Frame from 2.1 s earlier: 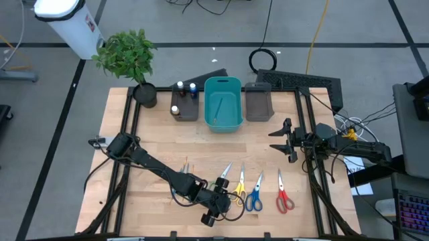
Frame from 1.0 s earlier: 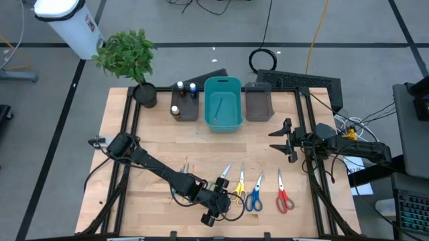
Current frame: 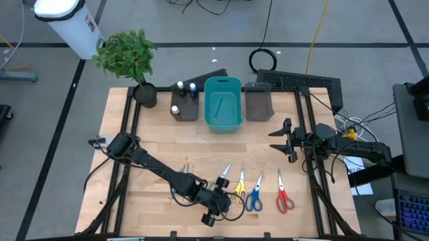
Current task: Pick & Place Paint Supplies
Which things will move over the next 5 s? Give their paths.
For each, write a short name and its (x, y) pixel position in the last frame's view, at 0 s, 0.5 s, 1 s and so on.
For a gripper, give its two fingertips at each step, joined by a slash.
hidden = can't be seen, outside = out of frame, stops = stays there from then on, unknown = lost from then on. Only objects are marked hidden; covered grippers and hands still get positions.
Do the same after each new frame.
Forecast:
pink paint bottle with white cap: hidden hidden hidden (230, 197) (229, 185) (218, 158) (205, 125) (196, 102) (193, 97) (193, 101) (193, 104)
robot's left gripper: (230, 203)/(228, 209) (230, 202)/(228, 209) (230, 202)/(228, 208) (232, 194)/(231, 200) (231, 181)/(230, 188) (218, 155)/(219, 162) (201, 117)/(204, 123) (195, 93)/(199, 98) (188, 88)/(192, 91) (190, 96)/(194, 98) (188, 101)/(192, 103)

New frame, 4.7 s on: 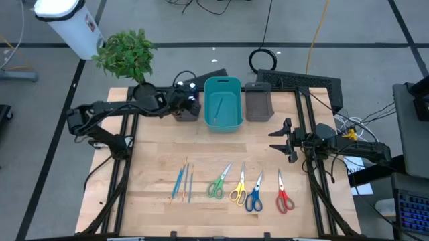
pink paint bottle with white cap: (193, 102) (193, 105) (194, 108) (194, 110) hidden (196, 114) stops
robot's left gripper: (191, 98)/(195, 100) (187, 102)/(191, 104) (188, 107)/(192, 109) (192, 108)/(196, 111) (194, 111)/(198, 115) (193, 110)/(199, 115) (191, 109)/(199, 116) (190, 103)/(198, 110) (198, 123)/(203, 132) (193, 164)/(196, 175) (182, 159)/(189, 165)

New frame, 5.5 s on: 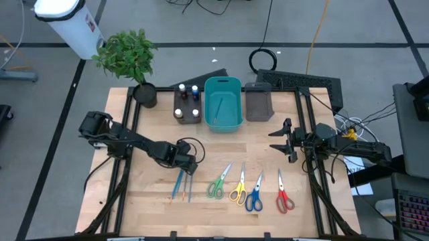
blue paintbrush: (176, 185) (176, 185) (176, 185) (177, 181) (178, 176) (179, 171) (185, 167) (205, 147) (217, 127) (221, 111) (219, 110)
thin grey-blue paintbrush: (180, 176) (179, 176) (178, 176) (165, 176) (152, 175) (139, 175) (149, 175) (155, 175) stops
thin grey-green paintbrush: (182, 175) (182, 175) (182, 175) hidden hidden hidden (180, 127) stops
robot's left gripper: (182, 157)/(190, 162) (183, 157)/(187, 160) (185, 157)/(188, 159) (185, 157)/(188, 159) (185, 157)/(187, 159) (188, 156)/(188, 156) (195, 154)/(195, 154) (215, 135)/(215, 135) (225, 96)/(225, 96) (227, 91)/(227, 91) (226, 92)/(228, 93)

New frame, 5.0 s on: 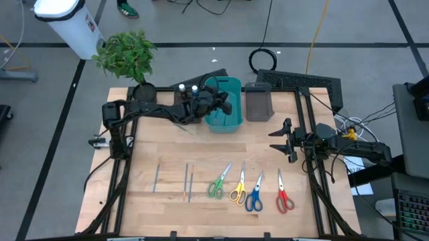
blue paintbrush: (219, 110) (225, 113) (225, 114) (225, 114) (225, 114) (225, 114) (225, 114) (225, 114) stops
robot's left gripper: (226, 92)/(228, 93) (225, 91)/(230, 98) (201, 124)/(203, 135) (192, 131)/(194, 142) (190, 130)/(192, 140) (189, 130)/(190, 140) (187, 130)/(189, 139) (185, 134)/(187, 143) (187, 141)/(187, 143) (187, 148)/(187, 149) (189, 137)/(190, 143)

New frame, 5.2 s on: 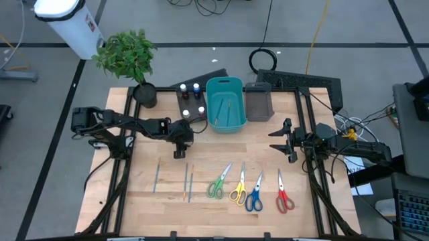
thin grey-green paintbrush: hidden hidden hidden hidden (190, 140) (190, 140) (190, 140) (191, 141) (190, 143) (203, 129) (219, 110)
robot's left gripper: (190, 139)/(190, 146) (190, 143)/(189, 146) (191, 143)/(191, 143) (199, 136)/(199, 136) (208, 125)/(208, 125) (199, 135)/(200, 140) (197, 137)/(198, 144) (196, 145)/(196, 146) (198, 145)/(198, 146) (209, 141)/(209, 141) (215, 112)/(215, 112)

